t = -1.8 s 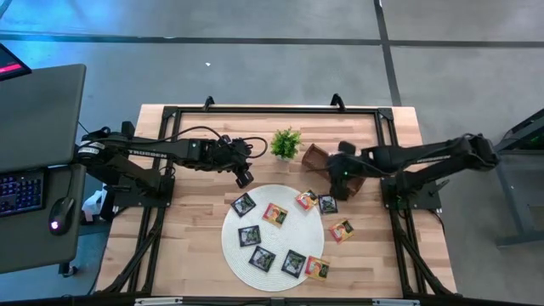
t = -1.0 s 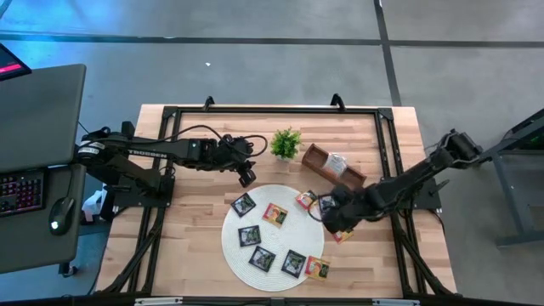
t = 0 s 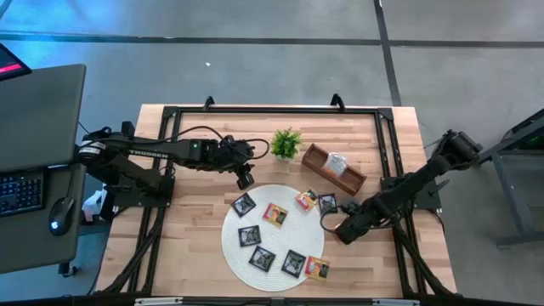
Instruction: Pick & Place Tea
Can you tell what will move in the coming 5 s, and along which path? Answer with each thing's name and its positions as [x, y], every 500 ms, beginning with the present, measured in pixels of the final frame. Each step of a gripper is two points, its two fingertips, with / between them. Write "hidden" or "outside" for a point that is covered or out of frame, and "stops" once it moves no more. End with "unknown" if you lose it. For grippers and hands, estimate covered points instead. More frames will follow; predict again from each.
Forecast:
orange tea bag: [317, 269] [317, 269] [317, 269] [317, 269] [317, 269] [317, 269] [317, 269] [317, 269] [323, 256] [330, 240] [337, 224]
robot's left gripper: [251, 159]/[254, 165] [251, 159]/[254, 165] [251, 159]/[254, 165] [251, 159]/[254, 165] [251, 159]/[254, 165] [249, 167]/[252, 173] stops
robot's right gripper: [345, 228]/[350, 223] [345, 204]/[345, 204] [356, 164]/[356, 163] [362, 167]/[362, 166] [357, 172]/[360, 167] [309, 198]/[311, 191] [318, 244]/[318, 238] [316, 266]/[315, 259] [318, 269]/[317, 261] [318, 261]/[315, 255] [327, 237]/[326, 236]

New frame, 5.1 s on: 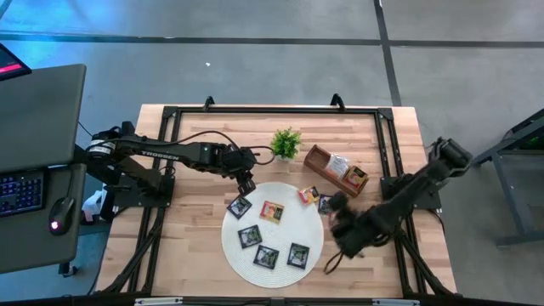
orange tea bag: [338, 221] hidden hidden hidden hidden hidden [354, 177] [354, 177] hidden hidden hidden
robot's right gripper: [336, 216]/[336, 216] [358, 172]/[357, 172] [360, 173]/[360, 173] [359, 176]/[357, 176] [356, 173]/[350, 171] [339, 182]/[339, 176] [301, 194]/[303, 189] [308, 196]/[309, 190] [301, 199]/[301, 193] [312, 199]/[312, 189] [314, 200]/[313, 190]

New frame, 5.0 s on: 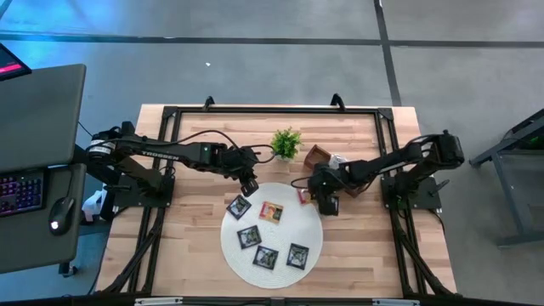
orange tea bag: [308, 195] [309, 193] [328, 185] [347, 177] [352, 176] stops
black tea bag: [239, 207] [236, 208] [236, 208] [236, 208] [236, 208] [236, 208] [236, 208] [239, 211] [243, 215] stops
black tea bag: [249, 237] [247, 239] [247, 239] [247, 239] [247, 239] [247, 239] [247, 239] [252, 240] [259, 242] [267, 242] [262, 243]
black tea bag: [265, 258] [264, 258] [264, 258] [264, 258] [264, 258] [264, 258] [264, 258] [269, 259] [279, 258] [293, 251] [287, 256]
black tea bag: [298, 256] [296, 258] [296, 258] [296, 258] [296, 258] [296, 258] [296, 258] [302, 256] [310, 251] [320, 234] [318, 242]
round white placemat: [272, 235] [270, 237] [270, 237] [270, 237] [270, 237] [270, 237] [270, 237] [275, 237] [281, 236] [285, 231] [283, 235]
robot's left gripper: [253, 171]/[256, 177] [253, 170]/[256, 176] [253, 169]/[256, 175] [253, 169]/[256, 175] [253, 169]/[256, 175] [253, 169]/[256, 175] [253, 197]/[254, 203] [257, 209]/[260, 213] [263, 212]/[266, 217] stops
robot's right gripper: [314, 200]/[313, 190] [314, 192]/[314, 192] [352, 175]/[352, 174] [367, 170]/[367, 170] [364, 172]/[363, 171] [362, 177]/[359, 171] [307, 209]/[305, 201] [282, 225]/[283, 218] [280, 218]/[283, 213] stops

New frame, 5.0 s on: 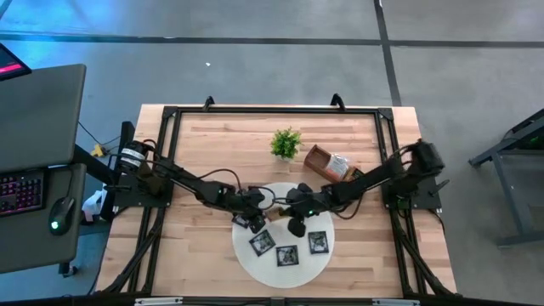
orange tea bag: [275, 212] hidden hidden hidden hidden hidden hidden [354, 178] stops
robot's left gripper: [261, 214]/[265, 218] [263, 213]/[266, 218] [264, 212]/[267, 216] [265, 212]/[268, 216] [266, 212]/[270, 216] [271, 209]/[274, 214] stops
robot's right gripper: [282, 215]/[282, 214] [350, 179]/[350, 179] [364, 179]/[364, 179] [363, 177]/[365, 172] [333, 197]/[334, 190] [318, 235]/[318, 228] [320, 238]/[319, 231] [318, 240]/[318, 236] [317, 200]/[317, 200] [327, 145]/[327, 145] [321, 147]/[321, 147]

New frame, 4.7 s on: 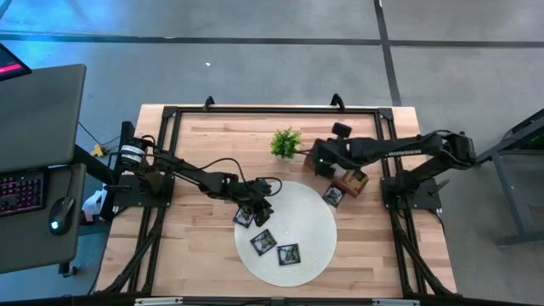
robot's right gripper: [324, 146]/[324, 145] [324, 145]/[324, 145] [325, 148]/[325, 148] [324, 150]/[324, 150] [318, 155]/[321, 150] [322, 197]/[322, 190] [331, 206]/[329, 196] [333, 204]/[331, 196] [311, 181]/[311, 179] [306, 158]/[306, 157] [309, 156]/[309, 156]

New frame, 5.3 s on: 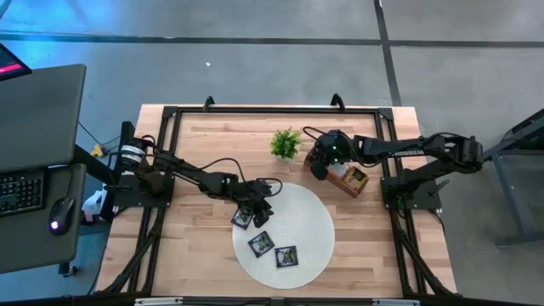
robot's right gripper: [309, 157]/[311, 155] [311, 152]/[314, 147] [313, 167]/[314, 166] [321, 150]/[321, 150] [308, 155]/[308, 155] [291, 216]/[291, 215] [292, 249]/[291, 241] [294, 255]/[292, 248] [295, 249]/[295, 248] [315, 195]/[315, 195] [331, 146]/[331, 146]

